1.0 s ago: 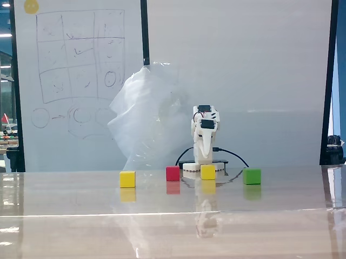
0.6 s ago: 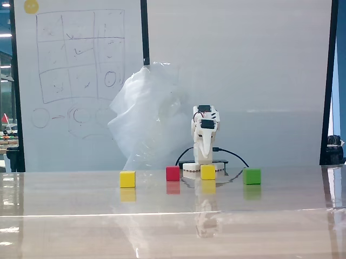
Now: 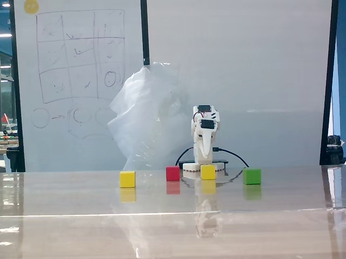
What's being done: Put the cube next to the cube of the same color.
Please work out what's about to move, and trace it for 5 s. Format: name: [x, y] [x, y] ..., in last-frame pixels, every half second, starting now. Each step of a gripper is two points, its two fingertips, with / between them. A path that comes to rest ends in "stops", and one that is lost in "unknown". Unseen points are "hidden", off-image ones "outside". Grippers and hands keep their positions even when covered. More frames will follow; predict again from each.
yellow cube: [208, 172] [208, 172] [208, 172] [208, 172] [208, 172] [208, 172] [208, 172] [208, 172] [207, 164] [204, 140] [190, 138]
white robot gripper: [207, 157]/[206, 156] [207, 157]/[206, 156] [207, 157]/[206, 156] [207, 157]/[206, 156] [206, 144]/[205, 143] [206, 142]/[205, 141] [208, 153]/[206, 153] [209, 164]/[207, 164] [209, 164]/[207, 164] [206, 142]/[204, 142] [191, 141]/[191, 141]

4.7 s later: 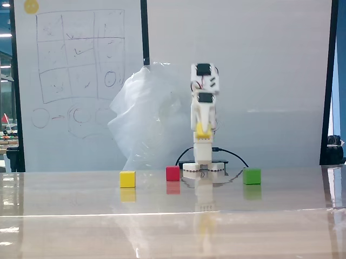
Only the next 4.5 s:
yellow cube: [203, 130] [182, 143] [160, 156] [142, 168] [140, 173] [139, 177] stops
white robot gripper: [205, 133]/[203, 133] [182, 146]/[183, 146] [160, 160]/[163, 159] [142, 172]/[147, 170] [140, 178]/[145, 175] [145, 160]/[150, 158] [154, 128]/[159, 126] [178, 124]/[181, 123] [206, 141]/[205, 140] [206, 157]/[205, 156]

